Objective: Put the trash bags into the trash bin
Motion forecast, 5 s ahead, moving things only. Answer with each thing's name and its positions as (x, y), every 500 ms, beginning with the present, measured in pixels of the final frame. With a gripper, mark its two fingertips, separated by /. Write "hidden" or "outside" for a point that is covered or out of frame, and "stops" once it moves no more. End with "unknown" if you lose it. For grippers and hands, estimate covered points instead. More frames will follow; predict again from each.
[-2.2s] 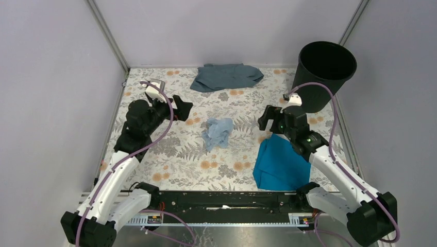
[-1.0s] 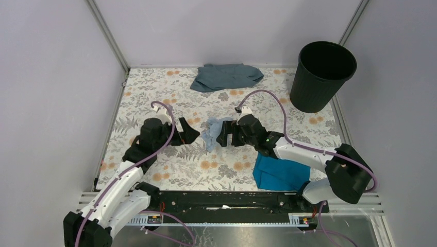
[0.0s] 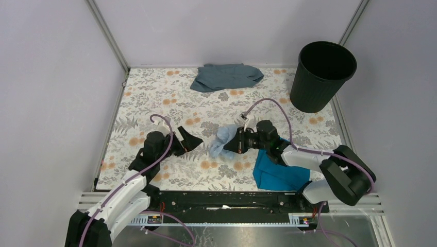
light blue plastic trash bag: (225, 141) (225, 141) (225, 141) (222, 139) (217, 138) (212, 137) (196, 135) (178, 138) (203, 136) (212, 139) (212, 139)
robot's left gripper: (191, 145)/(202, 140) (203, 141)/(214, 144) (208, 148)/(222, 152) (211, 147)/(211, 147) (211, 142)/(211, 142) (210, 138)/(210, 138) (186, 122)/(186, 122) (205, 113)/(205, 113) (225, 134)/(228, 134) (202, 125)/(218, 128) (199, 140)/(215, 142)
robot's right gripper: (223, 147)/(223, 147) (216, 144)/(216, 144) (218, 143)/(218, 143) (221, 145)/(222, 145) (222, 151)/(237, 148) (227, 148)/(228, 148) (228, 144)/(242, 142) (232, 145)/(247, 142) (236, 148)/(251, 143) (236, 140)/(251, 140) (228, 143)/(240, 148)

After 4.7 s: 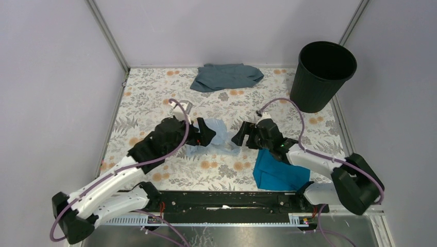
light blue plastic trash bag: (212, 139) (212, 139) (217, 132) (227, 131) (229, 131) (229, 131) (225, 130) (218, 41) (212, 105) (212, 32) (207, 98)
robot's left gripper: (200, 130)/(216, 133) (201, 140)/(212, 142) (199, 139)/(200, 139) (193, 130)/(204, 131) (209, 135)/(221, 137) (214, 132)/(222, 133) (202, 134)/(203, 134) (185, 51)/(185, 51) (183, 132)/(183, 132) (154, 60)/(154, 60) (186, 103)/(186, 103)
robot's right gripper: (232, 139)/(246, 141) (226, 144)/(234, 148) (235, 144)/(235, 144) (249, 142)/(249, 142) (249, 144)/(249, 144) (248, 144)/(248, 144) (254, 146)/(254, 146) (245, 60)/(245, 60) (242, 126)/(242, 126) (259, 55)/(259, 55) (232, 99)/(232, 99)

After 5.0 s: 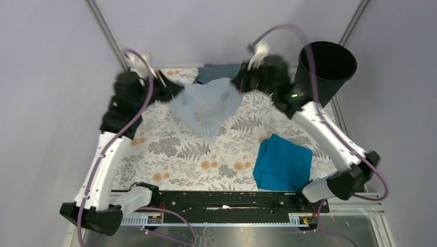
light blue plastic trash bag: (206, 104) (212, 67) (202, 98) (199, 121) (197, 126) (191, 127) (191, 126) (192, 127) (192, 128) (184, 127) (166, 133)
black trash bin: (323, 75) (323, 75) (323, 75) (323, 75) (323, 75) (323, 75) (323, 75) (321, 76) (321, 76) (319, 78) (292, 84)
robot's left gripper: (184, 86)/(184, 86) (184, 118)/(184, 118) (173, 106)/(173, 106) (173, 108)/(173, 108) (159, 107)/(159, 107) (165, 104)/(165, 104) (166, 102)/(166, 102) (164, 102)/(164, 102) (163, 103)/(163, 103) (155, 104)/(155, 104) (140, 102)/(140, 102)
robot's right gripper: (231, 81)/(231, 81) (242, 113)/(242, 113) (237, 96)/(237, 96) (240, 108)/(240, 108) (235, 100)/(255, 94) (268, 61)/(292, 59) (303, 60)/(324, 62) (298, 63)/(314, 64) (298, 54)/(317, 56) (296, 64)/(303, 64) (268, 72)/(268, 72)

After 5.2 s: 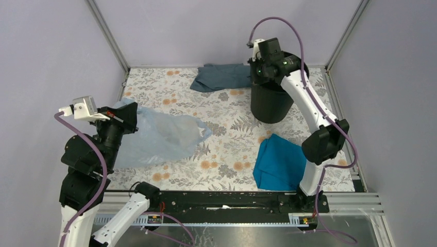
light blue plastic trash bag: (158, 136) (148, 142) (147, 142) (155, 136) (156, 134) (158, 130) (167, 129) (180, 128) (195, 131) (193, 127) (185, 123)
black trash bin: (277, 87) (255, 94) (251, 95) stops
robot's left gripper: (137, 101)/(137, 101) (140, 101)/(140, 101) (150, 96)/(150, 96) (149, 107)/(149, 107) (144, 112)/(144, 112) (148, 111)/(148, 111) (173, 104)/(173, 104) (176, 105)/(176, 105) (177, 104)/(177, 104) (181, 101)/(181, 101) (155, 98)/(175, 95)
robot's right gripper: (252, 81)/(252, 81) (226, 98)/(229, 97) (213, 104)/(229, 95) (182, 128)/(197, 121) (185, 104)/(203, 99) (191, 97)/(191, 97) (179, 106)/(179, 105) (175, 114)/(176, 111) (177, 122)/(181, 114) (172, 119)/(179, 113) (171, 97)/(171, 97)

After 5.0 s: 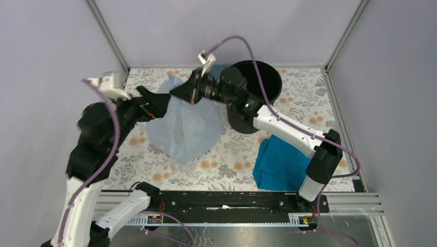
light blue plastic trash bag: (184, 123) (193, 75) (231, 61) (246, 66) (261, 65) (267, 67) (261, 65) (259, 64) (257, 70) (253, 82) (253, 80)
robot's left gripper: (149, 97)/(169, 94) (113, 95)/(134, 90) (136, 85)/(158, 81) (179, 62)/(197, 62) (222, 53)/(237, 56) (243, 86)/(251, 87) (233, 78)/(247, 81) (216, 67)/(236, 74) (234, 32)/(255, 37) (240, 87)/(251, 90) (225, 66)/(244, 73)
robot's right gripper: (170, 91)/(170, 91) (225, 38)/(225, 38) (276, 46)/(276, 46) (298, 54)/(298, 54) (308, 53)/(308, 53) (282, 43)/(282, 43) (275, 48)/(275, 48) (276, 49)/(276, 49) (269, 50)/(269, 50) (259, 54)/(259, 54) (265, 57)/(265, 57)

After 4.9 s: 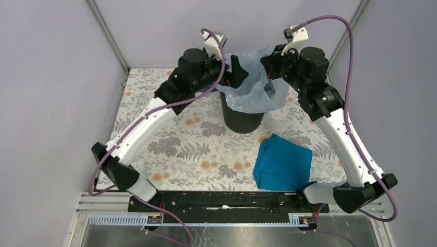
light blue plastic trash bag: (253, 81) (255, 76) (256, 72) (259, 73) (256, 80) (247, 85) (245, 85) (246, 83) (246, 83) (247, 83) (250, 83)
robot's left gripper: (230, 66)/(248, 73) (244, 98)/(252, 110) (248, 91)/(260, 96) (243, 91)/(255, 95) (238, 86)/(253, 93) (206, 74)/(226, 82) (207, 87)/(226, 94) (206, 76)/(222, 78) (223, 88)/(233, 91) (234, 83)/(245, 87) (241, 82)/(242, 83)
robot's right gripper: (262, 59)/(262, 59) (266, 50)/(266, 50) (264, 55)/(264, 55) (261, 61)/(261, 61) (252, 73)/(252, 73) (235, 83)/(235, 83) (234, 77)/(236, 77) (234, 80)/(239, 79) (243, 73)/(250, 74) (250, 74)/(259, 76) (257, 81)/(265, 80)

